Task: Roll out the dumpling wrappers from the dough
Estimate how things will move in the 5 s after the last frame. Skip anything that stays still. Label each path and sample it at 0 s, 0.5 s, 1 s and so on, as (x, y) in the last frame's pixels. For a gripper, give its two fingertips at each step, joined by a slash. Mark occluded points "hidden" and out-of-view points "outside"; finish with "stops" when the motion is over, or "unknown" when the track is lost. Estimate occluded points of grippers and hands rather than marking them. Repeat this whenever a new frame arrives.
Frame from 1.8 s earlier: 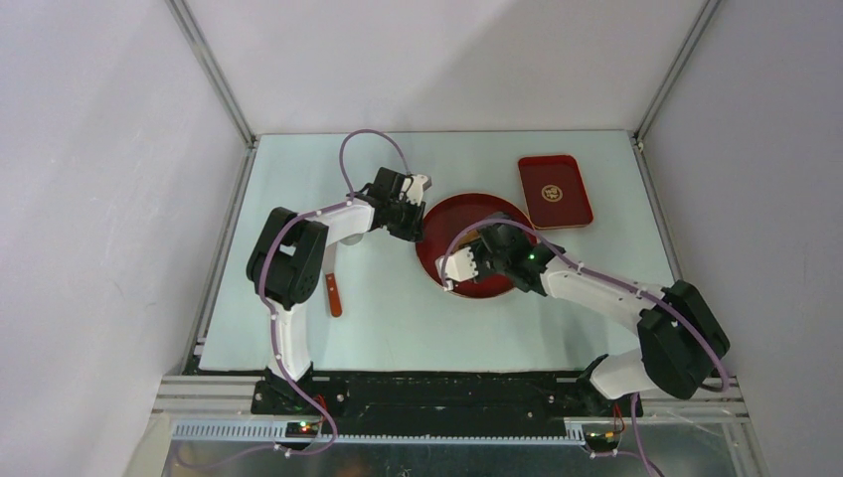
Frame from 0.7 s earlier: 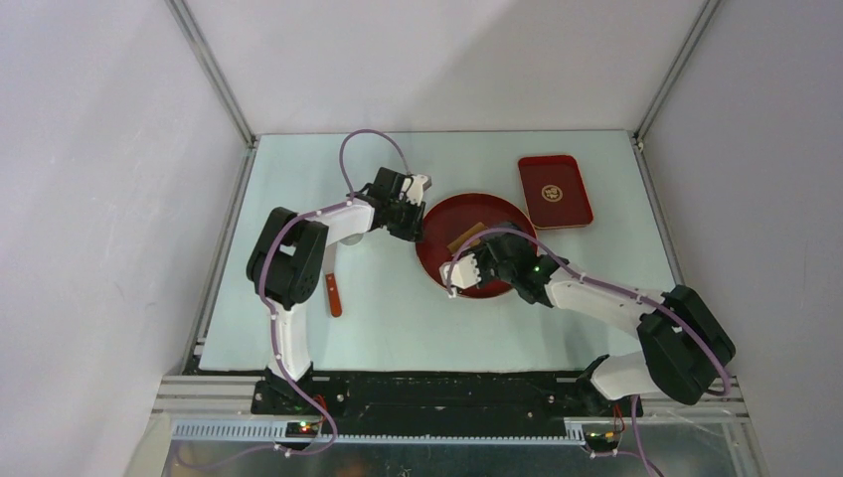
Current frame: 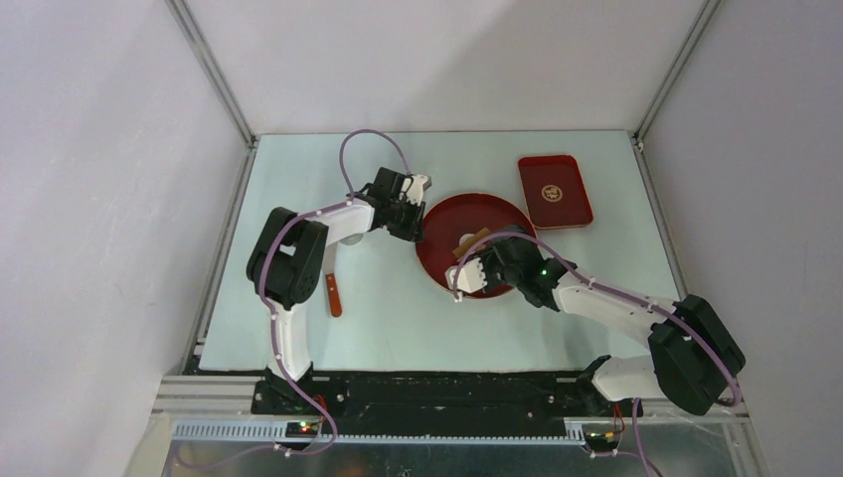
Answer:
robot's right gripper: (492, 258)/(489, 247) (496, 261)/(493, 250) (508, 269)/(505, 258) (477, 243)/(478, 232) (488, 263)/(490, 252) (478, 246)/(481, 234) (477, 245)/(480, 234) (475, 242)/(479, 231) (474, 238)/(478, 227) (475, 247)/(478, 236) (474, 255)/(477, 244)

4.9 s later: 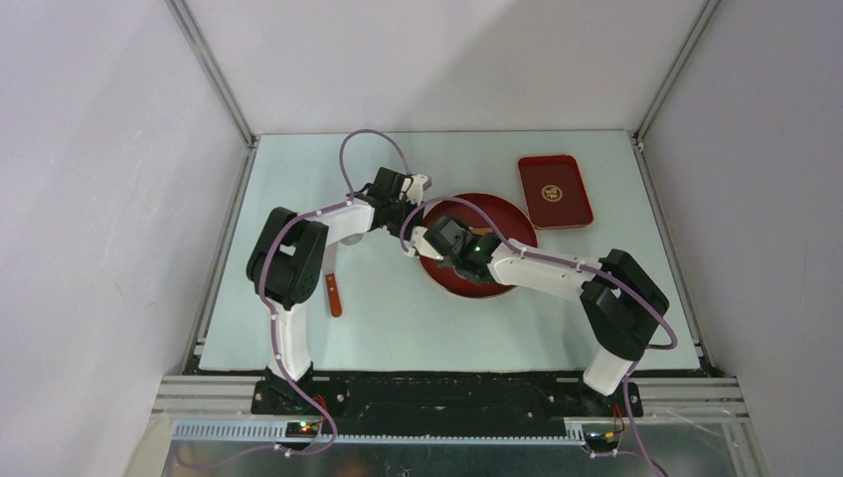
wooden rolling pin: (470, 233) (470, 237) (470, 242) hidden hidden hidden hidden hidden hidden (477, 248) (483, 250)
robot's right gripper: (474, 254)/(477, 243) (474, 260)/(476, 249) (475, 265)/(477, 253) (475, 269)/(478, 258) (477, 277)/(479, 265) (488, 281)/(490, 269) (491, 270)/(492, 259) (486, 241)/(485, 229) (476, 238)/(473, 226) (480, 243)/(477, 233) (501, 255)/(497, 245)

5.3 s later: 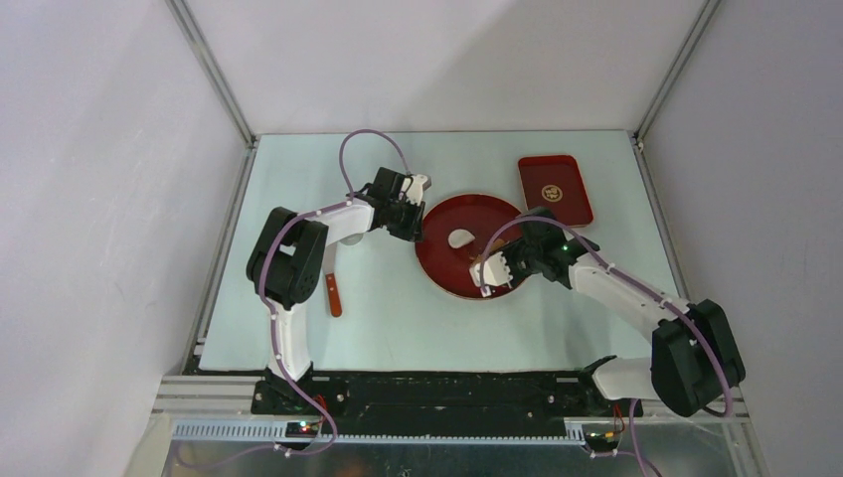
wooden rolling pin: (490, 253) hidden hidden hidden hidden hidden hidden hidden hidden (463, 239) (467, 251)
robot's right gripper: (513, 259)/(509, 248) (493, 214)/(495, 202) (476, 249)/(482, 239) (473, 257)/(477, 247) (475, 265)/(479, 254) (477, 274)/(479, 263) (484, 271)/(486, 259) (471, 228)/(474, 216) (472, 252)/(469, 241) (476, 254)/(473, 243) (486, 261)/(483, 251)

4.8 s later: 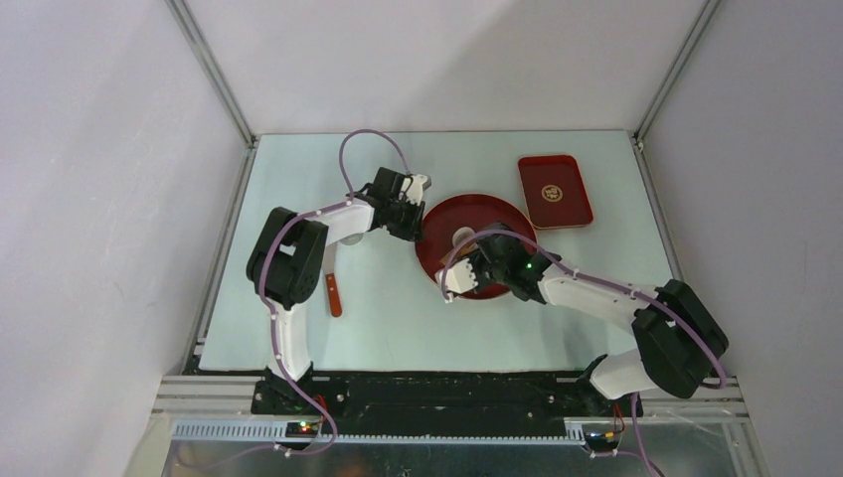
robot's right gripper: (485, 260)/(481, 250) (491, 263)/(487, 252) (502, 269)/(498, 259) (502, 250)/(501, 238) (490, 245)/(490, 234) (494, 259)/(493, 248) (495, 264)/(494, 253) (498, 268)/(497, 257) (504, 275)/(502, 264) (498, 257)/(497, 245) (485, 252)/(484, 241)

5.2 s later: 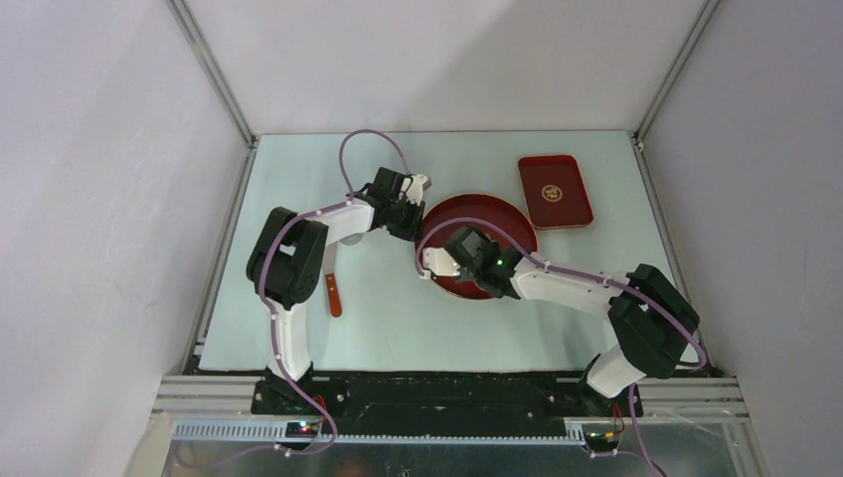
wooden rolling pin: (472, 241) (472, 246) (474, 255) hidden hidden (479, 237) (482, 240) (486, 243) (490, 250) (494, 257) hidden
robot's right gripper: (487, 258)/(487, 247) (487, 267)/(487, 256) (489, 277)/(489, 265) (497, 285)/(497, 273) (508, 241)/(510, 230) (501, 249)/(499, 238) (507, 256)/(505, 245) (508, 259)/(507, 248) (514, 265)/(512, 254) (521, 274)/(519, 263) (508, 261)/(508, 249)

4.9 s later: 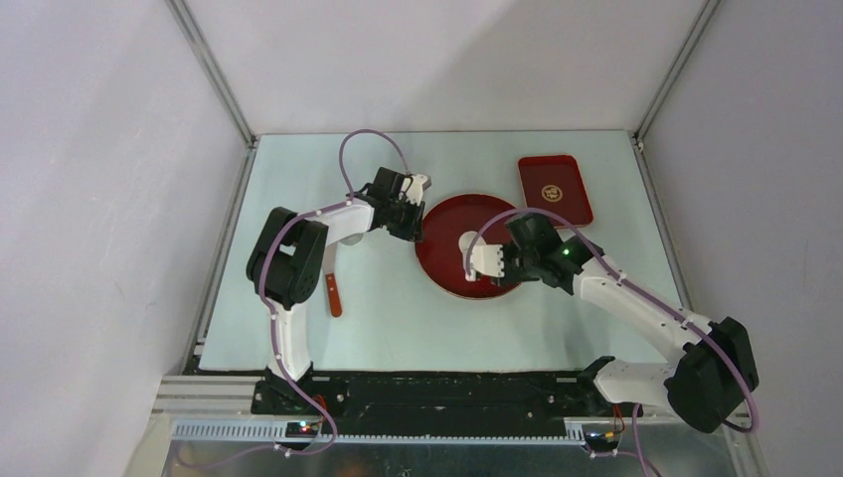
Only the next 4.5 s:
robot's right gripper: (514, 269)/(513, 257) (489, 252)/(489, 241) (492, 264)/(491, 253) (495, 269)/(493, 258) (505, 278)/(503, 266) (495, 236)/(496, 225) (494, 259)/(493, 248) (495, 263)/(494, 252) (496, 266)/(495, 255) (498, 270)/(498, 259)

